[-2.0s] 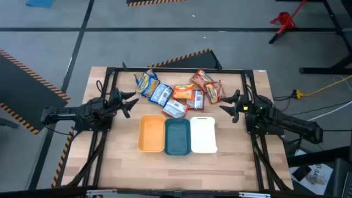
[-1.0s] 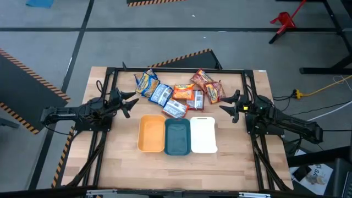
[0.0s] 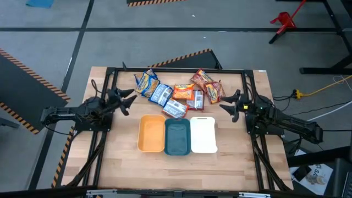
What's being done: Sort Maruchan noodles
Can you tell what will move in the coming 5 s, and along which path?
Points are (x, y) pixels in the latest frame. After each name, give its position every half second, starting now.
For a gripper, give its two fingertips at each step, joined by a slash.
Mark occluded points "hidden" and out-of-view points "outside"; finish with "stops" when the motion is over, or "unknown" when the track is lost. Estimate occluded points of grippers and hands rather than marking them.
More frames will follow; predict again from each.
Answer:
robot's left gripper: (134, 90)/(136, 95) (133, 88)/(135, 93) (133, 89)/(134, 93) (135, 94)/(134, 97) stops
robot's right gripper: (219, 105)/(220, 99) (222, 96)/(223, 91) (221, 92)/(224, 86) (212, 85)/(217, 79) (217, 85)/(228, 81) (213, 87)/(223, 84) (214, 87)/(217, 87) (217, 87)/(217, 87) (219, 83)/(219, 83) (220, 96)/(227, 91) (217, 98)/(223, 89)

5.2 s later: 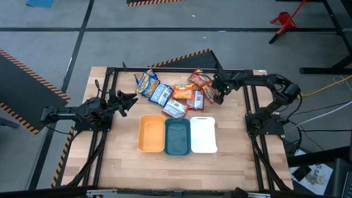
dark red ramen packet: (212, 92) (211, 91) (212, 91) (212, 93) (210, 110) (208, 126) (206, 132) (204, 135) (203, 137) stops
robot's right gripper: (217, 99)/(222, 91) (219, 96)/(219, 95) (220, 97)/(220, 97) (217, 103)/(217, 103) (217, 126)/(217, 126) (213, 138)/(213, 138) (209, 142)/(209, 142) (208, 144)/(209, 144) (207, 145)/(210, 144) (206, 135)/(210, 134) (207, 94)/(211, 89)

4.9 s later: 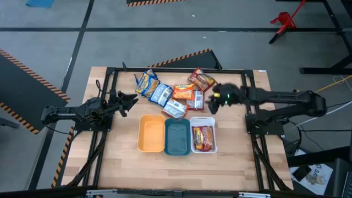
dark red ramen packet: (201, 80) (201, 80) (201, 80) (202, 79) (206, 80) (206, 85) (215, 93) stops
robot's right gripper: (205, 101)/(208, 97) (211, 86)/(218, 78) (206, 83)/(211, 74) (208, 84)/(211, 78) (213, 84)/(213, 84) (212, 86)/(212, 86) (212, 94)/(212, 94) (222, 98)/(228, 92) (218, 97)/(226, 89) (220, 98)/(224, 94) (223, 96)/(223, 96)

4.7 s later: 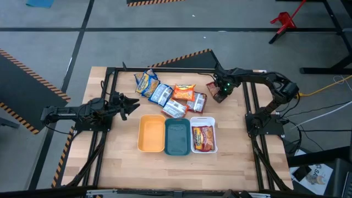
dark red ramen packet: (217, 91) (216, 90) (211, 98) (208, 126) (205, 133) (202, 137) stops
robot's right gripper: (222, 97)/(223, 96) (221, 95)/(221, 95) (216, 105)/(216, 105) (213, 133)/(213, 133) (207, 144)/(207, 144) (204, 142)/(209, 141) (205, 145)/(209, 143) (202, 138)/(206, 134) (200, 139)/(204, 135) (201, 138)/(205, 134) (204, 136)/(208, 132)

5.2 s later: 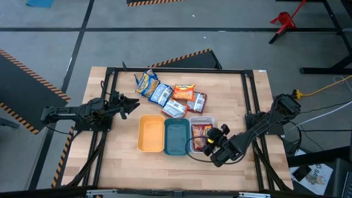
dark red ramen packet with white label: (196, 102) (196, 102) (196, 102) (196, 102) (196, 102) (197, 102) (197, 102) (196, 103) (196, 102) (201, 99) (204, 106)
robot's right gripper: (204, 136)/(208, 132) (199, 133)/(203, 129) (200, 136)/(203, 132) (210, 109)/(216, 106) (203, 96)/(215, 94) (197, 96)/(207, 97) (197, 98)/(206, 99) (201, 99)/(203, 99) (199, 97)/(199, 97) (203, 93)/(203, 93) (208, 105)/(208, 105)

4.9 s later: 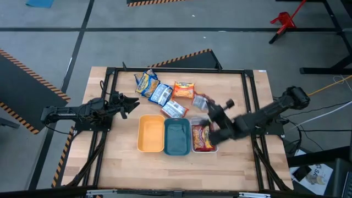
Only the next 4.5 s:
dark red ramen packet: (203, 137) (203, 137) (203, 137) (203, 137) (204, 139) (205, 142) (206, 146) (207, 149) (206, 147) (205, 143)
dark red ramen packet with white label: (203, 103) (205, 116) (203, 121) (201, 125) (202, 127) (202, 130) (203, 133) (204, 136) (204, 134) (204, 131)
white plastic tray: (203, 135) (203, 135) (203, 135) (204, 135) (204, 136) (205, 139) (206, 143) (207, 146) (207, 144) (206, 140)
robot's right gripper: (206, 101)/(206, 101) (208, 115)/(208, 115) (202, 124)/(202, 124) (204, 123)/(204, 123) (203, 125)/(203, 125) (205, 139)/(206, 136) (207, 148)/(207, 140) (211, 166)/(213, 157) (212, 170)/(213, 161) (205, 159)/(208, 150)

